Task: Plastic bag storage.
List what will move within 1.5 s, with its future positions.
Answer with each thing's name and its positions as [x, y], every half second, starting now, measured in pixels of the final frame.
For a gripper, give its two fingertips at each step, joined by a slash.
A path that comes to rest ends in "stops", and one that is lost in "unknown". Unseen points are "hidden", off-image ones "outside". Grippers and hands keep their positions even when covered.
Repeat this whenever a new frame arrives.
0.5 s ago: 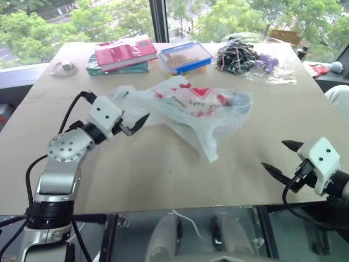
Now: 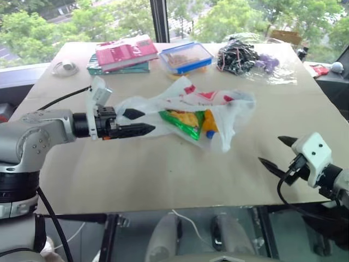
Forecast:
left gripper: [145, 114]/[155, 128] [140, 121]/[150, 125] [135, 121]/[150, 134] [114, 146]/[130, 158]
right gripper: [258, 158]/[278, 137] [254, 154]/[273, 134] [252, 156]/[271, 135] [255, 168]/[271, 145]

